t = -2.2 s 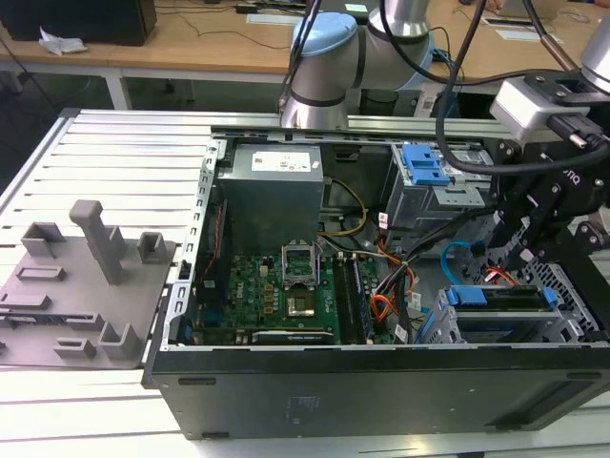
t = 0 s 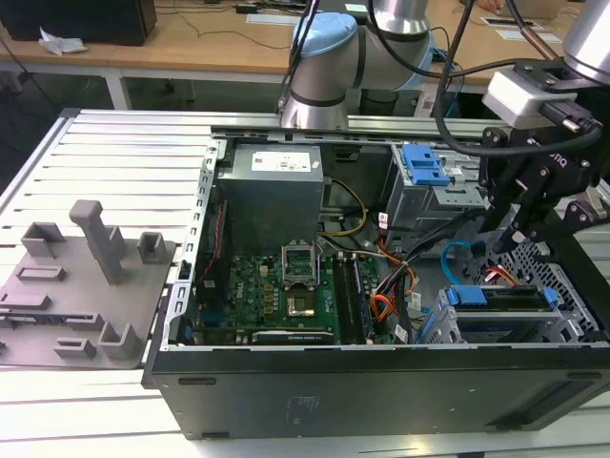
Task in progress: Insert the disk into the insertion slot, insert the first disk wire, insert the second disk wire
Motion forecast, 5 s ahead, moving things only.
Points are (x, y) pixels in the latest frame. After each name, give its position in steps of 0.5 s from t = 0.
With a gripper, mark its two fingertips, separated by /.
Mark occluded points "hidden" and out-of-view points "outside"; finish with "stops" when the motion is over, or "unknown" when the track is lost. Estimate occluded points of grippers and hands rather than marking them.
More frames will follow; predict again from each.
gripper: (487, 228)/(503, 245) (474, 234)/(490, 252) (472, 238)/(488, 256) (477, 245)/(481, 249) (477, 245)/(481, 250) (482, 254)/(486, 258) (484, 259)/(488, 264) (485, 263)/(489, 267) stops

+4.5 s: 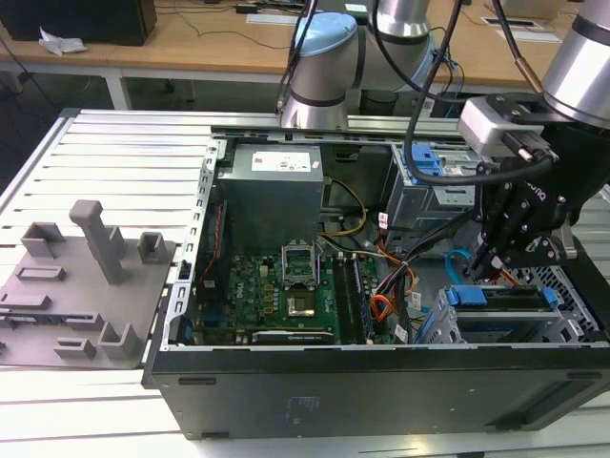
blue SATA data cable: (457, 263) (457, 263) (460, 263) (464, 263) (465, 263) (466, 264) (467, 265) (468, 265) (472, 265) stops
gripper: (483, 265)/(486, 270) (483, 265)/(486, 270) (487, 265)/(490, 270) (494, 265)/(497, 270) (496, 268)/(499, 273) (497, 270)/(500, 275) (499, 272)/(502, 277) (501, 275)/(504, 280) (507, 278)/(510, 283) stops

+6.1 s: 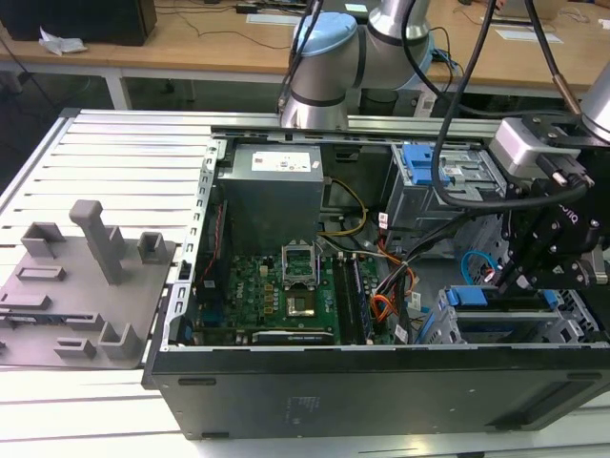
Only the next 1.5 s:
gripper: (508, 283)/(510, 288) (511, 274)/(517, 285) (527, 263)/(527, 263) (510, 262)/(510, 263)

